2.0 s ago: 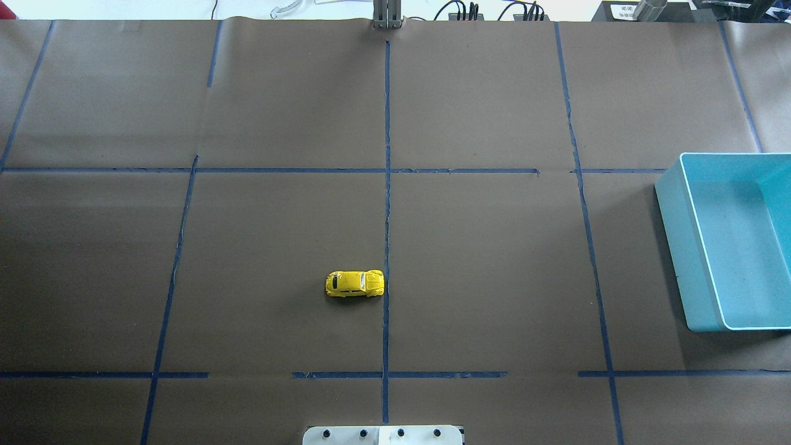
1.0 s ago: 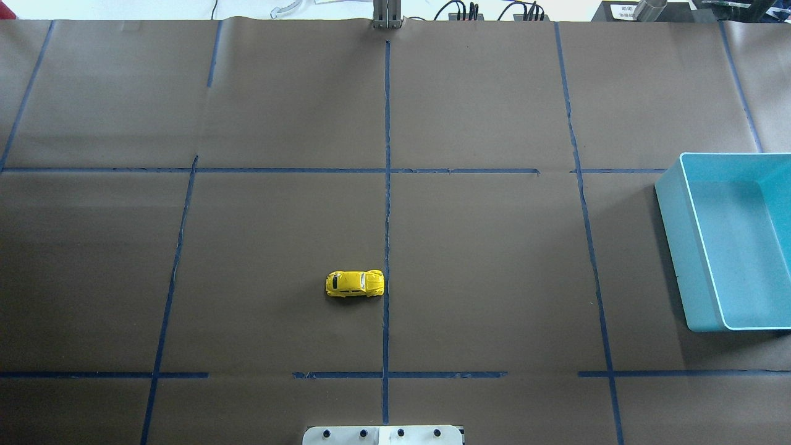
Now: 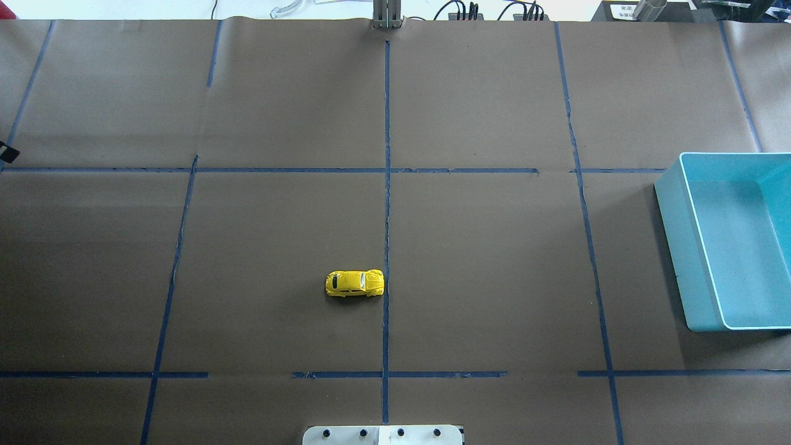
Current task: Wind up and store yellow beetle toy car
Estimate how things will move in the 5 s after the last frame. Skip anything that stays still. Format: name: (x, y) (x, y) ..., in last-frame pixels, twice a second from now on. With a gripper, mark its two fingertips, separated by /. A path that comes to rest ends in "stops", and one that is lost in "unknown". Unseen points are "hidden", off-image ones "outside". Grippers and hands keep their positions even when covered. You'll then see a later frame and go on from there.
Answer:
robot's left gripper: outside/(17, 155) (136, 133)/(160, 169) (291, 181)/(305, 226) (403, 203)/(418, 249) (424, 223)/(435, 273) (390, 238)/(394, 286) (363, 251)/(366, 297) (364, 254)/(366, 300) (368, 262)/(369, 307) (372, 265)/(373, 308) (382, 266)/(383, 290)

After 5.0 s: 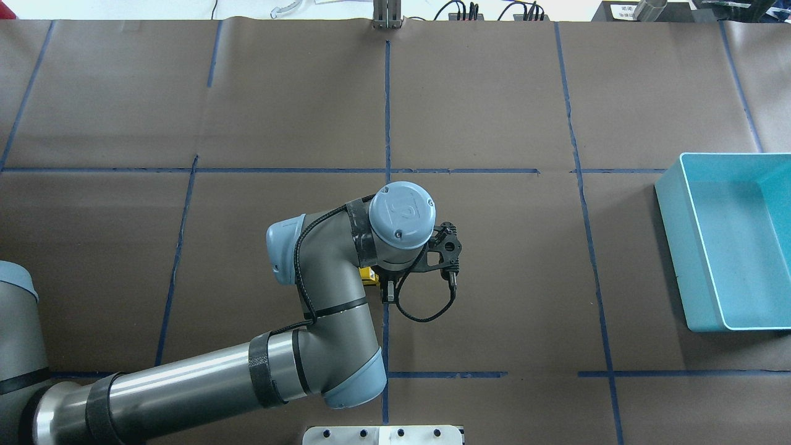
yellow beetle toy car: (368, 273) (389, 241) (405, 220) (410, 222) (408, 224) (402, 226) (391, 226) (376, 230) (361, 233) (347, 237) (333, 237)
robot's left gripper: (384, 263)/(384, 288) (411, 217)/(411, 242) (428, 206)/(430, 231) (430, 212)/(431, 236) (429, 214)/(429, 237) (421, 216)/(422, 239) (411, 216)/(412, 239) (397, 219)/(398, 242) (382, 225)/(382, 248) (369, 228)/(369, 251) (354, 227)/(353, 250)

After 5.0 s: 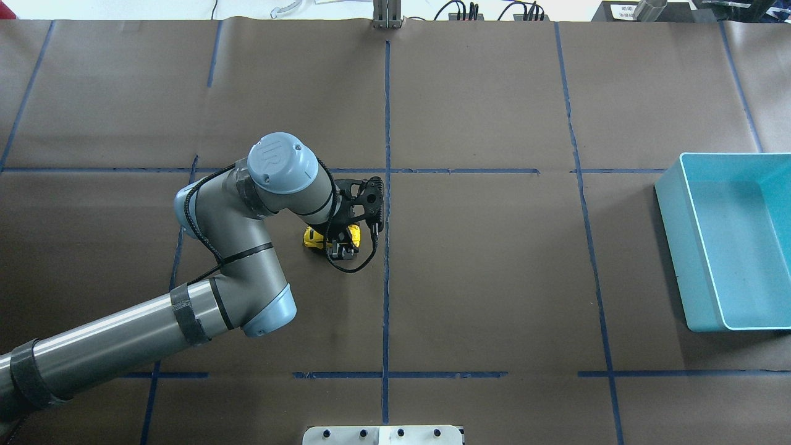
yellow beetle toy car: (332, 237) (319, 242) (337, 242) (507, 249) (631, 254) stops
robot's left gripper: (353, 228)/(352, 250) (342, 232)/(341, 255) (340, 228)/(338, 259) (338, 222)/(336, 264) (335, 224)/(333, 266) (330, 226)/(329, 268) (304, 226)/(307, 267) (273, 193)/(280, 234) (223, 155)/(234, 195) (111, 142)/(130, 179) outside
robot's right gripper: outside outside outside outside outside outside outside outside outside (786, 201)/outside (659, 223)/(677, 181)

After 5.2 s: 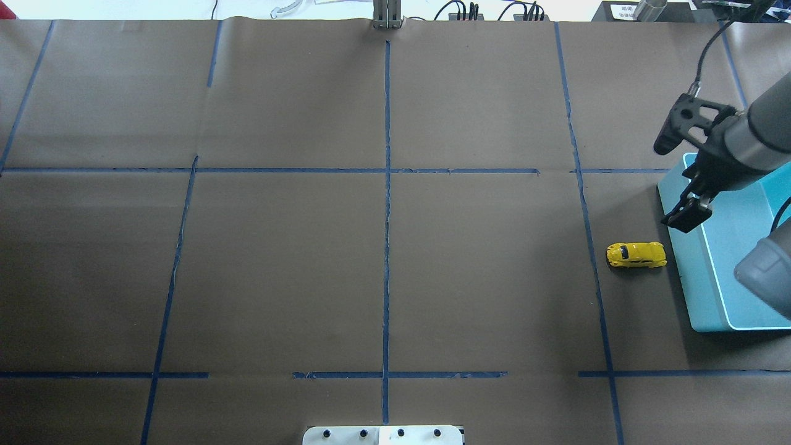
yellow beetle toy car: (637, 255) (637, 255) (637, 255) (637, 255) (637, 255) (637, 255) (637, 251) (652, 242) (713, 241) (770, 249) (759, 251)
robot's right gripper: (640, 245)/(649, 197) (643, 272)/(637, 223) (641, 279)/(633, 233) (638, 285)/(629, 240) (637, 285)/(628, 241) (633, 283)/(625, 240) (626, 268)/(622, 247) (631, 255)/(628, 232) (723, 256)/(720, 230) (769, 265)/(764, 241) (750, 264)/(746, 242)

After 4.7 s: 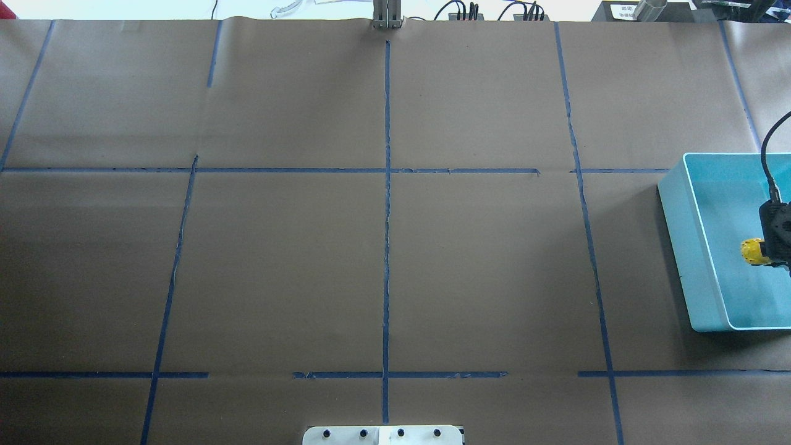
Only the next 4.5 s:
yellow beetle toy car: (771, 252) (752, 251) (739, 252) stops
robot's right gripper: (761, 265)/(756, 241) (740, 263)/(736, 242) (728, 263)/(724, 241) (736, 279)/(726, 234) outside outside outside outside stops

